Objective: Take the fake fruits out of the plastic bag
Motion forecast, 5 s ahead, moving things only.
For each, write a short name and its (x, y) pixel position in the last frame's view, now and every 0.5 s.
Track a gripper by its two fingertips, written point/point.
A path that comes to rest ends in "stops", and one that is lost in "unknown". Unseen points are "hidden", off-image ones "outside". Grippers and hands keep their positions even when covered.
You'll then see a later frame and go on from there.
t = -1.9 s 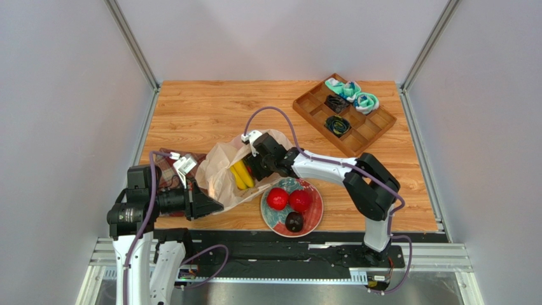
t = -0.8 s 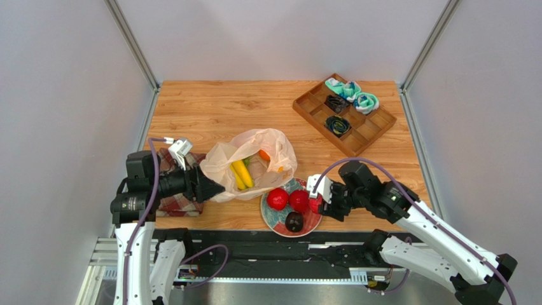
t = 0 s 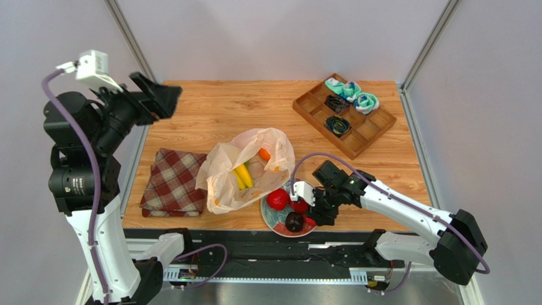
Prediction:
translucent plastic bag: (245, 170) (245, 170) (245, 170) (245, 170) (245, 170) (245, 173) (241, 149) (245, 130) (252, 167) stops
red apple with yellow patch: hidden hidden hidden hidden hidden hidden (242, 143) (255, 126) hidden hidden hidden
yellow banana bunch: (241, 175) (241, 175) (241, 175) (241, 175) (241, 175) (242, 176) hidden (246, 136) (252, 165) stops
green grapes: (246, 162) hidden hidden hidden hidden hidden hidden (258, 138) (262, 154) hidden hidden
robot's left gripper: (154, 91)/(179, 86) (118, 16)/outside (127, 14)/outside (173, 94)/(185, 80) (200, 163)/(214, 162) (218, 191)/(222, 191) (211, 128)/(211, 128) (206, 106)/(206, 106) (219, 183)/(219, 183) (220, 172)/(220, 172) (220, 174)/(220, 174)
robot's right gripper: (318, 224)/(319, 211) (312, 223)/(315, 207) (312, 225)/(316, 206) (314, 211)/(318, 184) (293, 161)/(307, 139) (270, 173)/(282, 150) (272, 123)/(272, 123) (279, 118)/(279, 118) (277, 154)/(284, 140) (256, 169)/(257, 166) (268, 159)/(281, 147)

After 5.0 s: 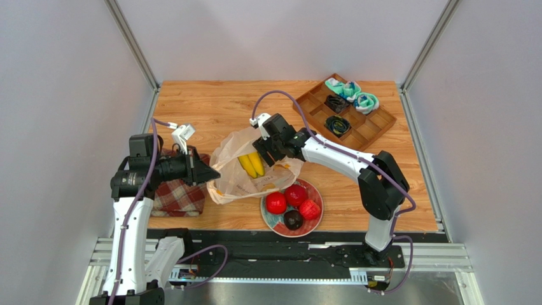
translucent plastic bag: (254, 166) (250, 177) (246, 187) (246, 184) (245, 181) (245, 179) (244, 178) (241, 186) (237, 195) stops
red apple with yellow patch: hidden hidden hidden hidden hidden hidden (249, 161) (242, 171) (235, 182) hidden hidden
yellow banana bunch: (252, 164) (249, 175) (246, 185) (247, 185) (247, 184) (245, 181) (243, 180) (239, 191) (235, 202) stops
green grapes: hidden hidden hidden hidden hidden hidden (249, 168) (243, 179) (238, 190) hidden (239, 191)
robot's left gripper: (220, 174)/(220, 174) (222, 190)/(222, 190) (222, 202)/(222, 202) (223, 204)/(223, 204) (223, 206)/(223, 206) (221, 204)/(221, 204) (222, 208)/(222, 208) (219, 200)/(219, 200) (218, 198)/(218, 198) (218, 203)/(218, 203) (218, 203)/(218, 203)
robot's right gripper: (268, 159)/(281, 147) (273, 162)/(288, 150) (255, 173)/(269, 158) (248, 176)/(256, 167) (255, 174)/(273, 161) (256, 169)/(276, 159) (265, 164)/(268, 162) (261, 188)/(261, 188) (244, 182)/(251, 169) (245, 188)/(258, 167) (245, 185)/(252, 170)

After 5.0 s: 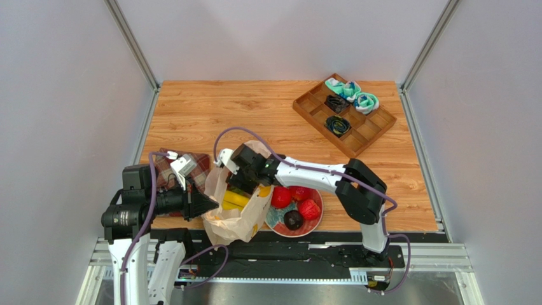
translucent plastic bag: (238, 193) (245, 182) (233, 156) (231, 141) (230, 143) (232, 152) (236, 161) (237, 138) (241, 118) (246, 157) (244, 157)
orange: hidden (256, 150) (262, 173) (268, 199) (272, 215) stops
yellow banana bunch: (234, 201) (240, 198) hidden hidden hidden hidden hidden hidden (249, 126) (243, 161) (242, 158)
green grapes: (239, 191) (244, 185) hidden hidden hidden hidden (243, 160) hidden hidden hidden hidden
robot's left gripper: (218, 203)/(218, 203) (221, 181)/(221, 181) (209, 87)/(209, 87) (210, 90)/(210, 90) (205, 101)/(205, 101) (209, 124)/(209, 124) (210, 156)/(210, 156) (209, 129)/(209, 129) (201, 111)/(201, 111) (205, 168)/(205, 168) (208, 158)/(208, 158)
robot's right gripper: (245, 185)/(252, 169) (253, 163)/(258, 145) (266, 187)/(265, 167) (276, 215)/(267, 197) (281, 223)/(269, 209) (274, 207)/(259, 181) (249, 141)/(259, 116) (257, 107)/(257, 107) (267, 98)/(267, 98) (276, 159)/(284, 146) (240, 174)/(241, 170)

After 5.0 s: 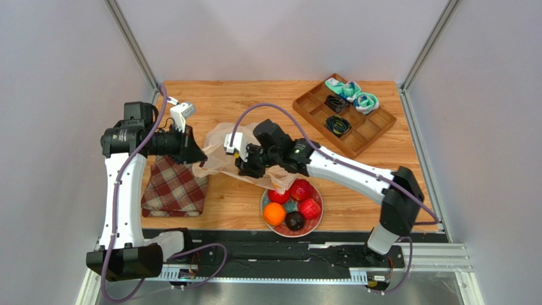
translucent plastic bag: (244, 157) (246, 157) (242, 146) (240, 148) (231, 164) (227, 174) (229, 176) (232, 173) stops
red apple with yellow patch: hidden hidden (263, 144) (261, 141) hidden (253, 169) hidden (257, 166) (263, 177) (288, 201) (291, 203)
yellow banana bunch: (242, 158) (243, 155) (244, 154) (244, 154) (240, 168) (240, 178) (241, 179) stops
green grapes: hidden (239, 143) (239, 143) (237, 146) (233, 163) (232, 170) hidden hidden (246, 167) stops
robot's left gripper: (207, 158)/(207, 158) (208, 158)/(208, 158) (209, 159)/(209, 159) (213, 157)/(213, 157) (200, 164)/(200, 164) (199, 177)/(199, 177) stops
robot's right gripper: (239, 173)/(240, 168) (247, 140)/(249, 133) (263, 151)/(265, 132) (262, 153)/(265, 132) (255, 179)/(259, 156) (256, 174)/(259, 151) (264, 178)/(265, 159) (250, 178)/(250, 155) (260, 188)/(257, 164) (293, 212)/(287, 191) (293, 215)/(286, 189)

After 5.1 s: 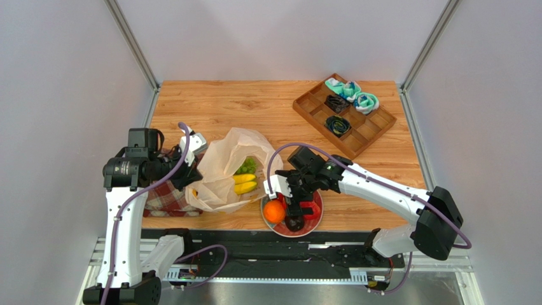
translucent plastic bag: (232, 172) (232, 172) (232, 172) (232, 172) (232, 171) (231, 171) (226, 168) (218, 176) (218, 178) (219, 177) (224, 173)
yellow banana bunch: (240, 183) (240, 183) (240, 183) (240, 183) (240, 183) (240, 183) (230, 183) (230, 190) (229, 190) hidden (243, 178)
green grapes: (246, 167) (246, 167) (246, 167) (246, 167) (246, 167) (244, 167) (229, 172) hidden hidden hidden hidden
robot's left gripper: (202, 177)/(202, 177) (203, 177)/(203, 177) (202, 177)/(202, 177) (202, 177)/(202, 177) (202, 177)/(202, 177) (200, 175)/(200, 175) (176, 177)/(176, 177) (165, 196)/(165, 196) (166, 195)/(166, 195) (172, 193)/(172, 193) (182, 186)/(182, 186)
robot's right gripper: (294, 215)/(287, 189) (295, 209)/(289, 187) (297, 210)/(293, 194) (297, 211)/(293, 193) (285, 189)/(282, 166) (249, 166)/(250, 157) (239, 185)/(240, 182) (226, 184)/(234, 173) (227, 203)/(237, 182) (231, 200)/(234, 183) (257, 187)/(254, 169)

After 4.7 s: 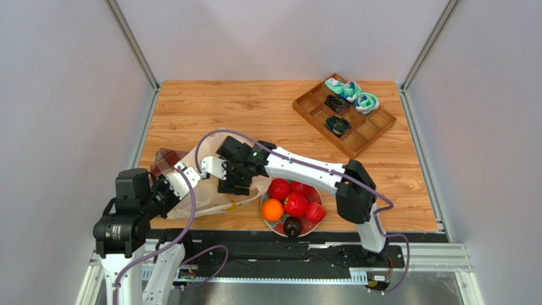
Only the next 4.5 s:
translucent plastic bag: (218, 176) (229, 171) (233, 154) (237, 141) (240, 138) (240, 138) (240, 139) (240, 140) (240, 143) (238, 150)
yellow banana bunch: hidden (243, 178) (247, 151) (259, 131) (294, 137) (296, 161) (298, 180) stops
robot's left gripper: (175, 192)/(175, 192) (183, 170)/(183, 170) (183, 145)/(183, 145) (194, 112)/(194, 112) (193, 106)/(193, 106) (190, 108)/(190, 108) (188, 110)/(188, 110) (188, 113)/(188, 113) (189, 113)/(189, 113) (188, 131)/(188, 131)
robot's right gripper: (238, 193)/(238, 175) (271, 173)/(268, 155) (274, 135)/(273, 116) (265, 135)/(269, 115) (305, 151)/(310, 132) (312, 173)/(311, 157) (313, 187)/(310, 170) (312, 200)/(307, 175) (314, 200)/(309, 174) (267, 148)/(274, 123)

